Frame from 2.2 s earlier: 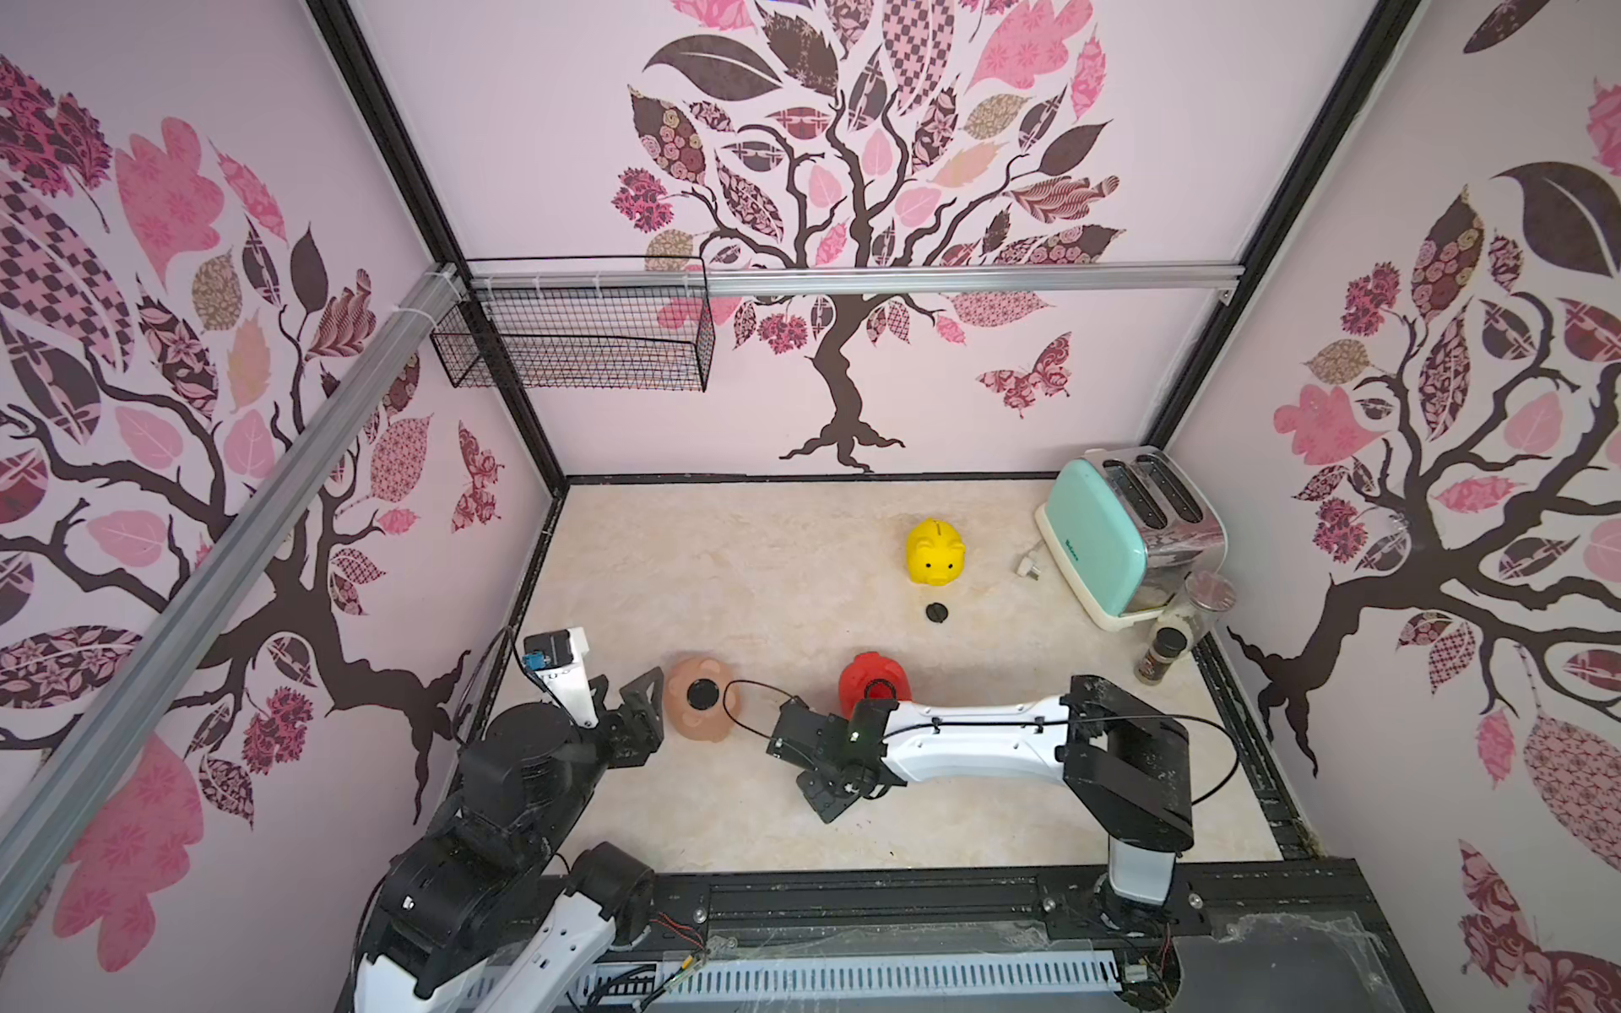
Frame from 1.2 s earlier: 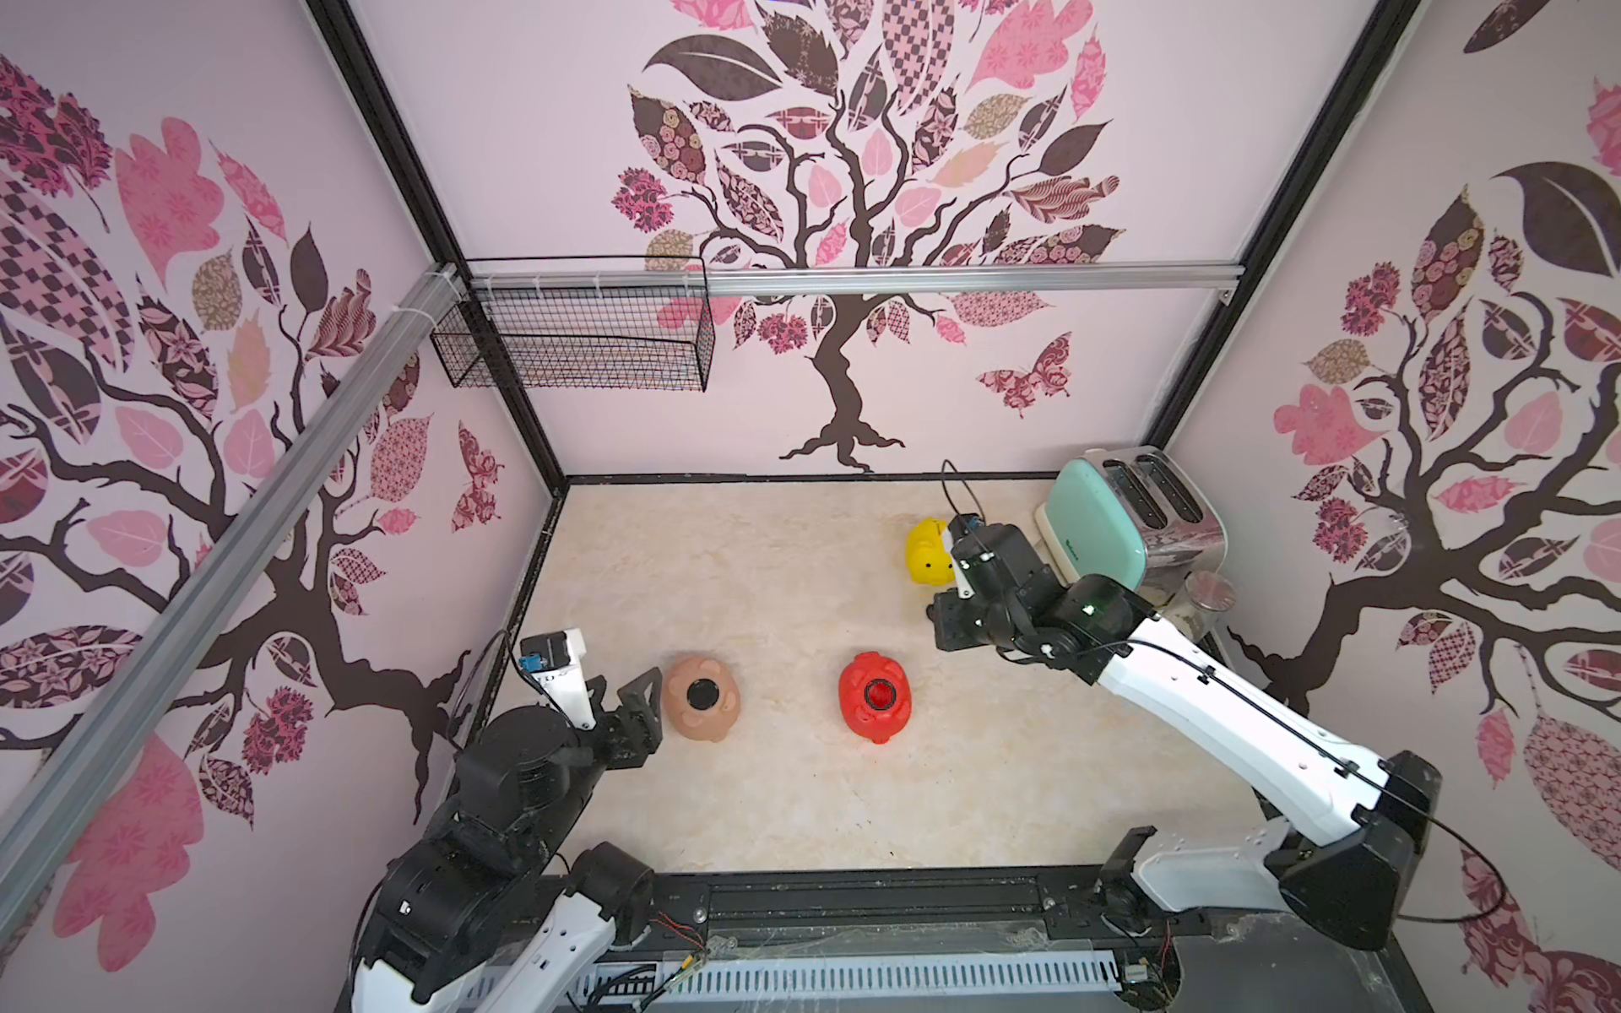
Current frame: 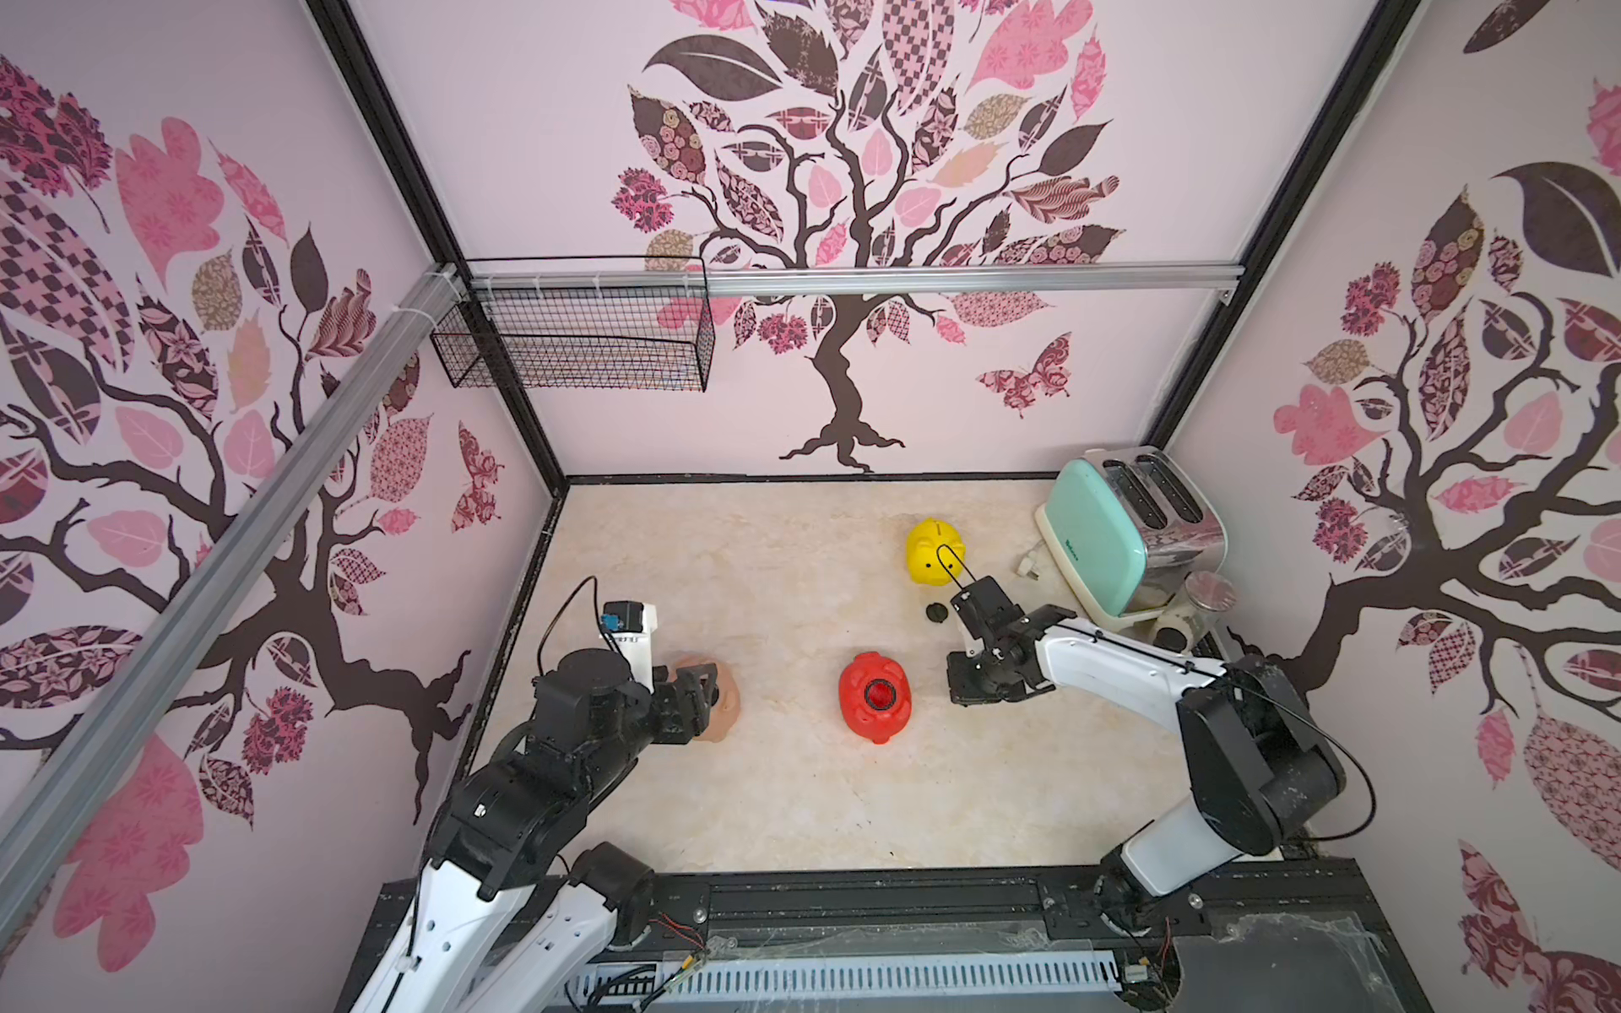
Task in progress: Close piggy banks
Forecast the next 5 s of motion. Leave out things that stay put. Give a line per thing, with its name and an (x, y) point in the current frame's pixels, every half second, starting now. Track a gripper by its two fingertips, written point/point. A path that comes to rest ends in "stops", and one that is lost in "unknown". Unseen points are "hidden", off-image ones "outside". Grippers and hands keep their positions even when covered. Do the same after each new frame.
robot's left gripper: (672, 670)/(718, 670) (673, 671)/(719, 671) (673, 671)/(719, 671) (673, 671)/(719, 671) (674, 672)/(721, 672) (679, 672)/(725, 672) (688, 676)/(734, 678) (744, 669)/(784, 667) (803, 591)/(836, 585) (839, 602)/(864, 599) (845, 617)/(867, 618)
robot's right gripper: (962, 692)/(963, 692) (966, 702)/(968, 702) (964, 705)/(971, 704) (965, 706)/(969, 706) (967, 706)/(968, 706) (967, 705)/(968, 705) (973, 698)/(975, 698) (969, 672)/(970, 672) (960, 673)/(962, 672) (933, 674)/(935, 674) (903, 693)/(904, 694)

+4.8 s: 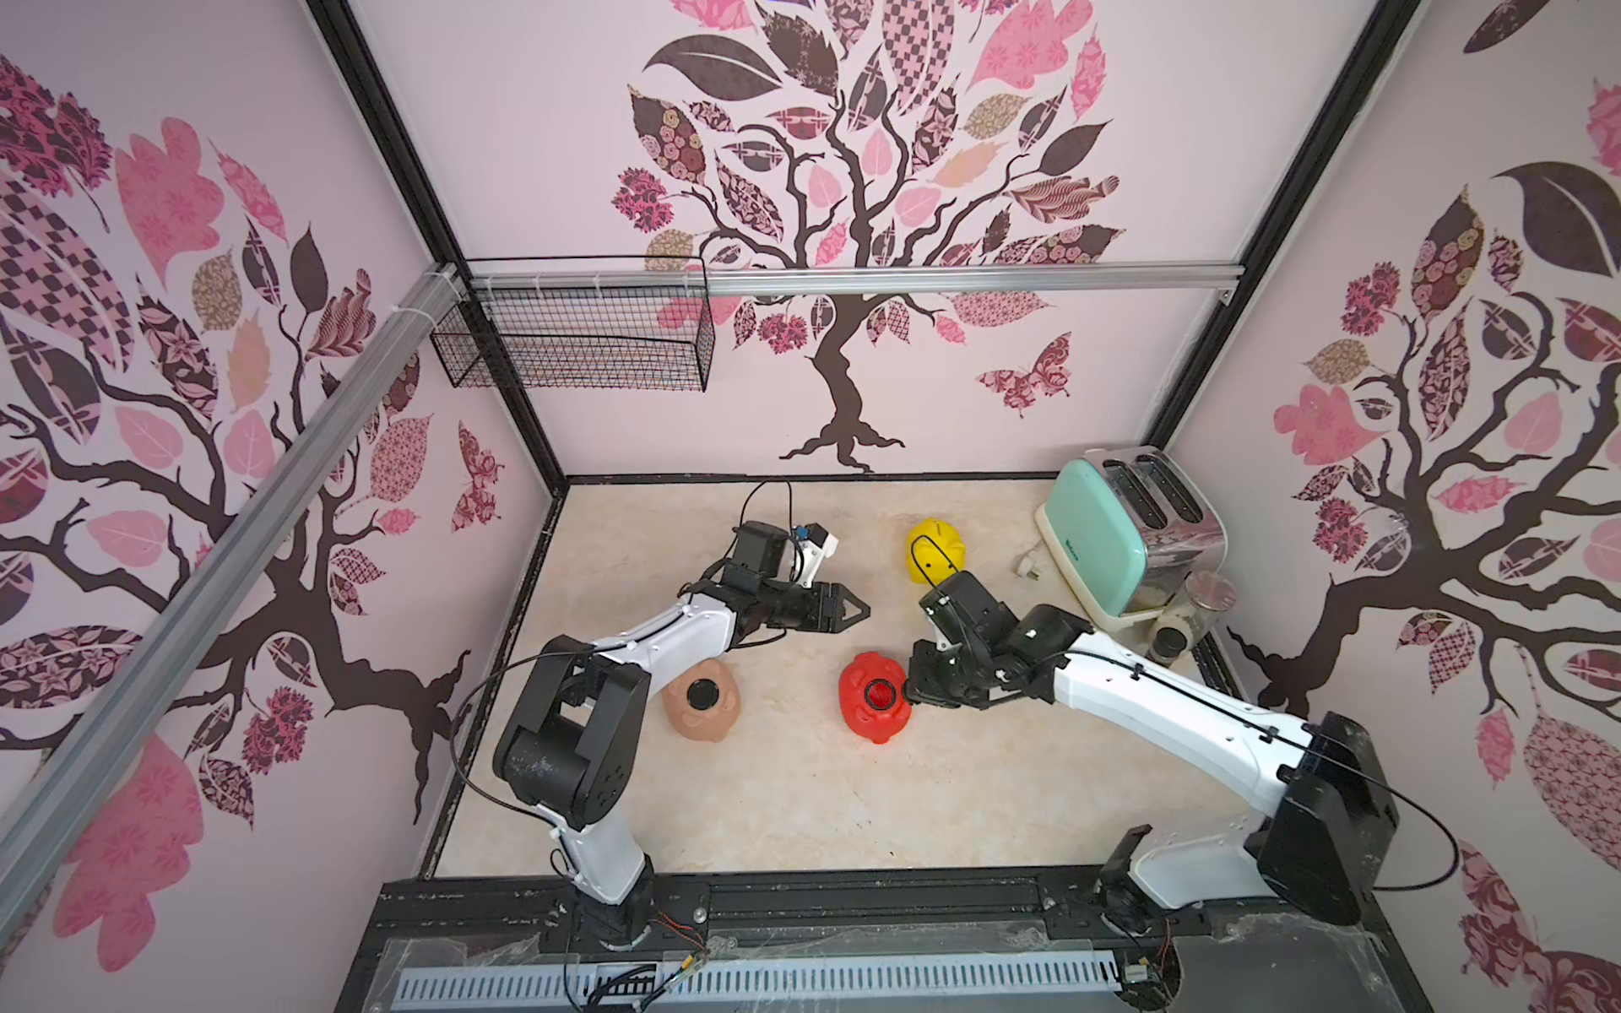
robot's left gripper: (846, 612)/(869, 612) (841, 619)/(862, 620) (837, 620)/(858, 621) (837, 623)/(858, 623) (835, 626)/(856, 626) (835, 627)/(856, 627) (836, 634)/(856, 634) (837, 635)/(858, 634) (840, 636)/(861, 635) (845, 640)/(865, 639) (849, 655)/(868, 655)
robot's right gripper: (912, 689)/(913, 689) (891, 687)/(892, 688) (875, 684)/(876, 684) stops

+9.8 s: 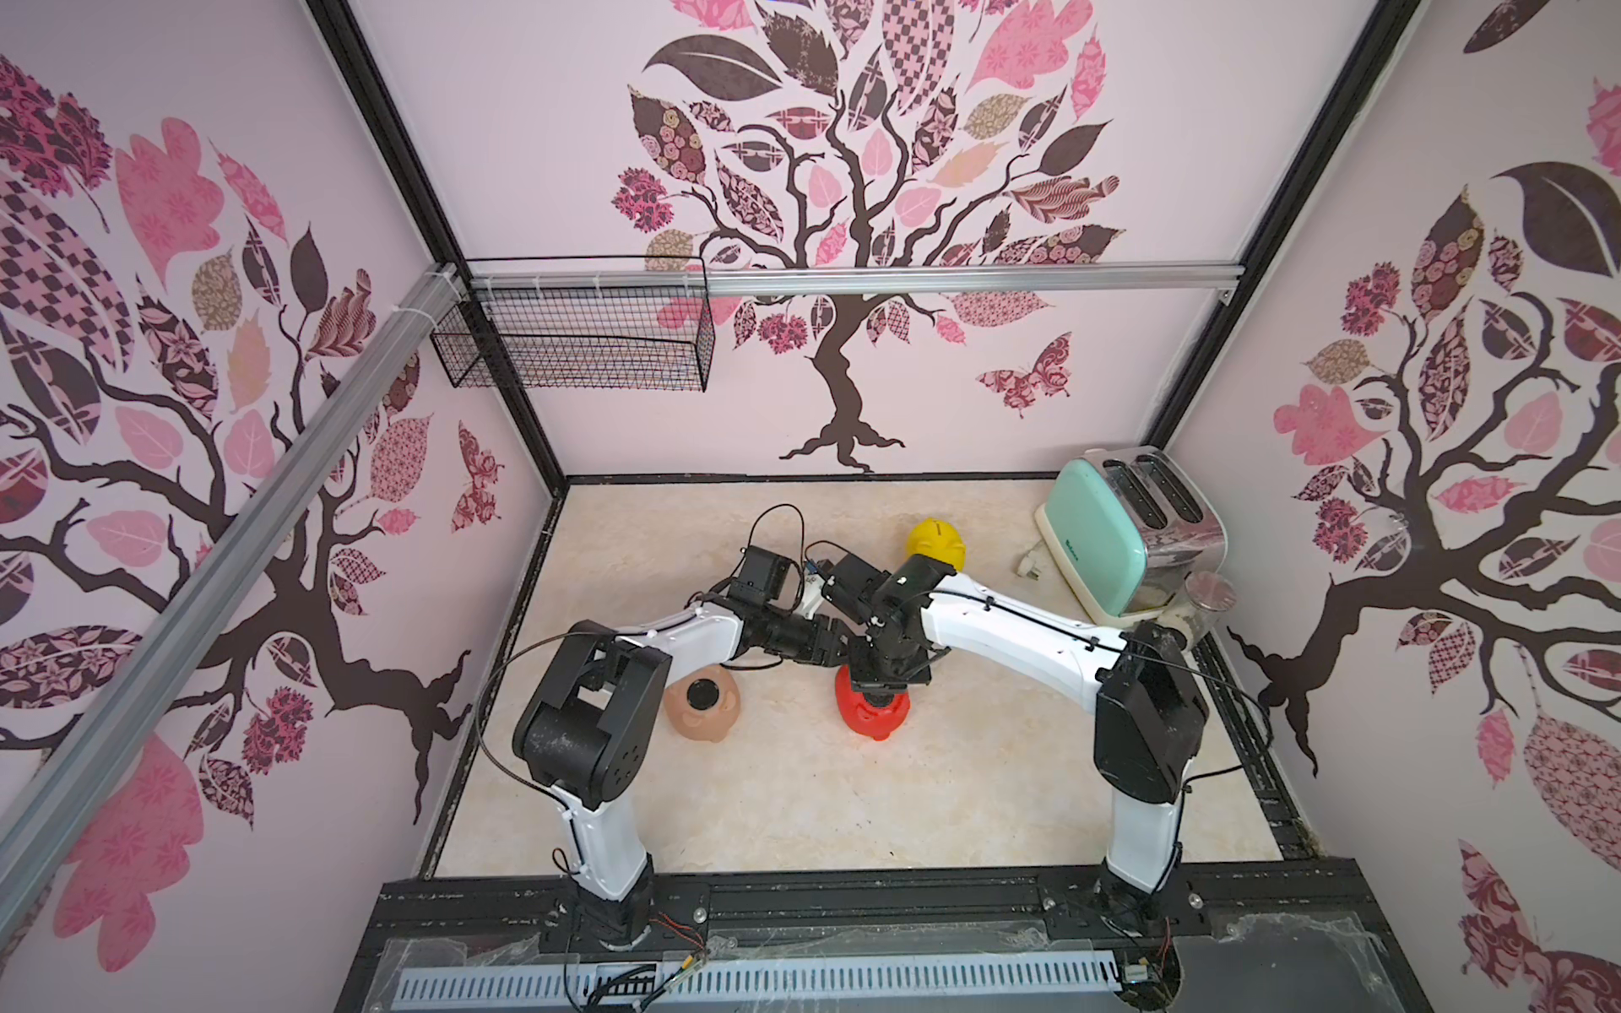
robot's left gripper: (850, 654)/(868, 655) (850, 654)/(868, 655) (850, 654)/(868, 655) (850, 654)/(868, 655) (850, 654)/(869, 655) (850, 654)/(869, 655) (850, 653)/(869, 655) (850, 653)/(869, 655) (850, 653)/(869, 654) (842, 625)/(865, 628) (799, 593)/(833, 599)
robot's right gripper: (878, 689)/(879, 689) (877, 689)/(878, 690) (876, 689)/(878, 689) (877, 689)/(879, 689) (875, 690)/(876, 691) (875, 690)/(876, 691) (874, 687)/(878, 690) (874, 675)/(880, 680) (883, 655)/(898, 664) (889, 651)/(915, 663) (916, 622)/(976, 633)

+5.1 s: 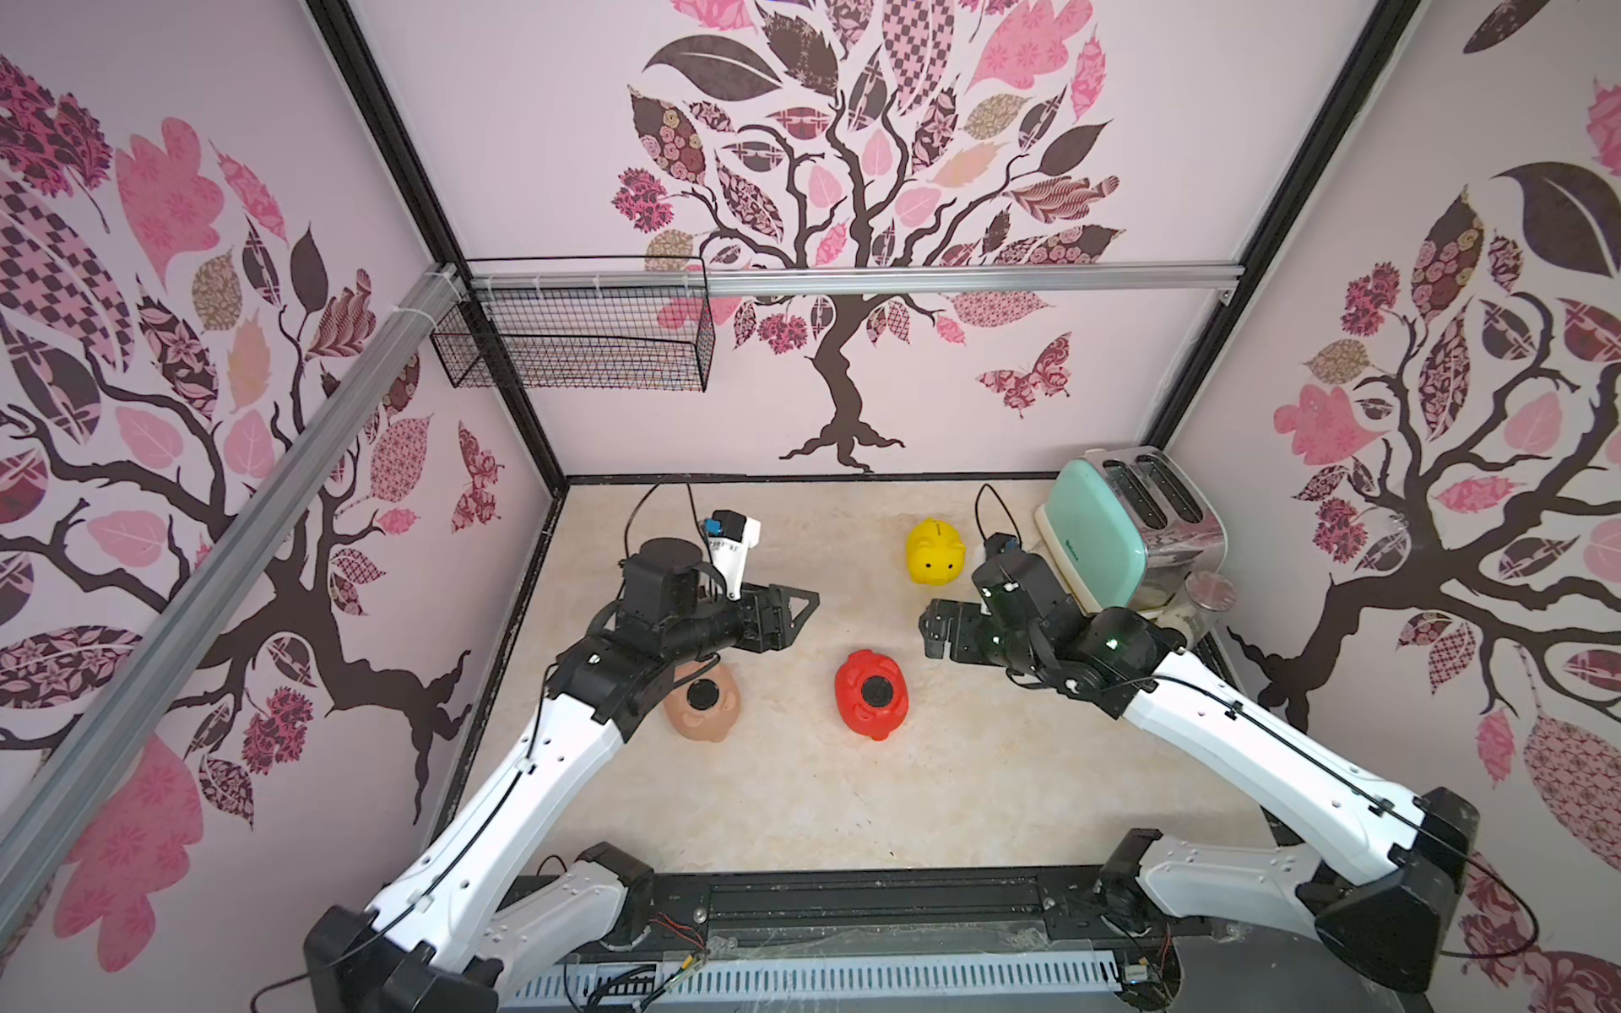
yellow piggy bank: (935, 552) (935, 552) (935, 552) (935, 552) (935, 552) (935, 552) (941, 561) (947, 570) (966, 620) (984, 671) (995, 702)
black round plug: hidden (937, 613) (937, 613) (937, 613) (937, 613) (937, 613) (937, 613) (937, 613) (958, 662) (978, 710) (990, 739)
robot's left gripper: (778, 595)/(819, 601) (639, 644)/(710, 644) (601, 678)/(675, 674) (604, 678)/(679, 675) (606, 678)/(681, 676) (607, 679)/(682, 677) (608, 679)/(683, 677) stops
robot's right gripper: (921, 620)/(986, 627) (952, 624)/(1021, 623) (959, 556)/(1027, 563) (926, 487)/(989, 495) (925, 465)/(981, 474) (908, 490)/(960, 497) (906, 515)/(953, 521) (918, 541)/(965, 544) (927, 581)/(976, 584) (951, 645)/(1003, 649) (956, 665)/(1014, 673)

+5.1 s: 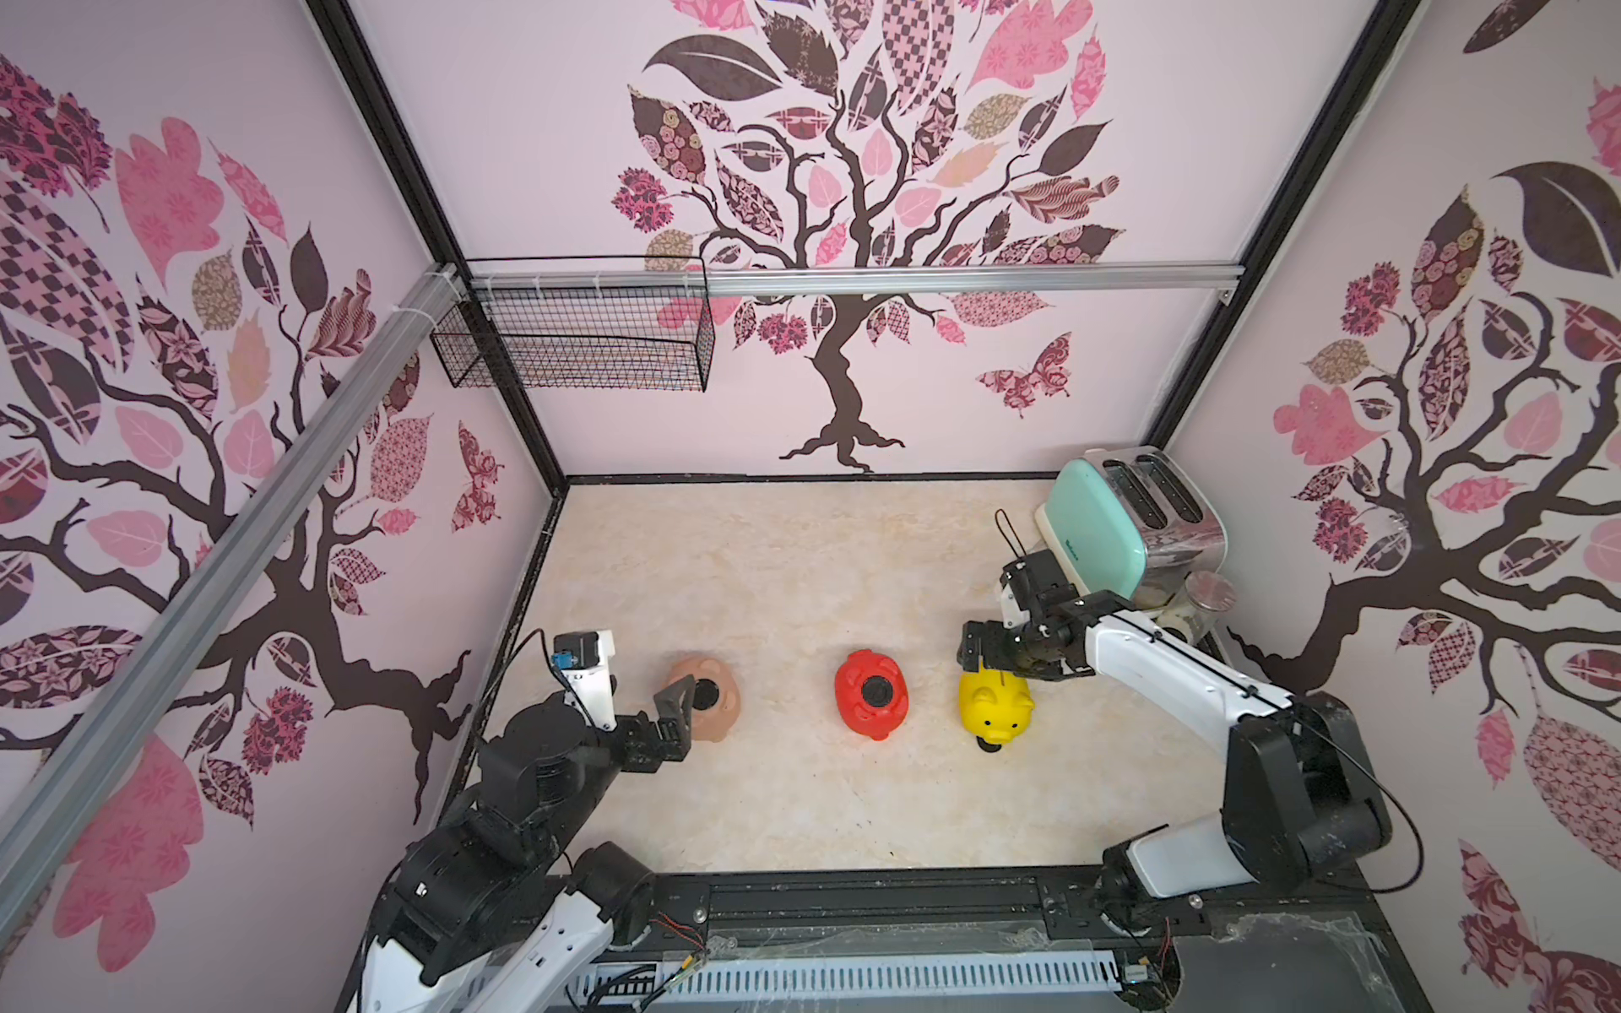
robot's left gripper: (622, 678)/(696, 680) (737, 661)/(786, 670) (869, 693)/(915, 711) (939, 688)/(984, 705) (957, 691)/(998, 706) (960, 687)/(998, 698) (969, 688)/(995, 694) (966, 683)/(985, 686) (961, 676)/(978, 677) (949, 669)/(965, 670) (946, 661)/(962, 662)
robot's right gripper: (957, 657)/(1015, 664) (1005, 625)/(1064, 641) (1047, 638)/(1083, 667) (1052, 636)/(1067, 664) (1047, 636)/(1061, 663) (1040, 639)/(1055, 666) stops

